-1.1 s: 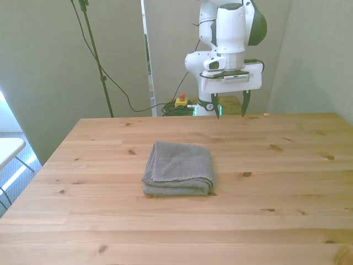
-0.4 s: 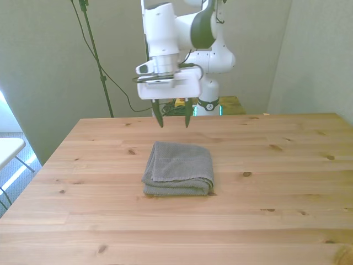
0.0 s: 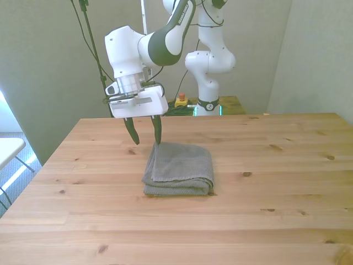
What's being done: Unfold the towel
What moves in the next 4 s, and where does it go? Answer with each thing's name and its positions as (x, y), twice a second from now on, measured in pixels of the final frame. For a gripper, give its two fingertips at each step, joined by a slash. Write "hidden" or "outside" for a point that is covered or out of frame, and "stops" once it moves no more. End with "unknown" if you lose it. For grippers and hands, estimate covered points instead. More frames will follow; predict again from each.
gray towel: (179, 169) (179, 169) (179, 169) (179, 169) (182, 168) (192, 168) (221, 167) (229, 174) (229, 176)
gripper: (139, 141)/(158, 141) (149, 151)/(169, 149) (155, 153)/(171, 150) (158, 151)/(165, 150) (179, 139)/(179, 139) (219, 129)/(219, 129) (257, 127)/(257, 127) (277, 138)/(277, 137) (265, 133)/(271, 127)

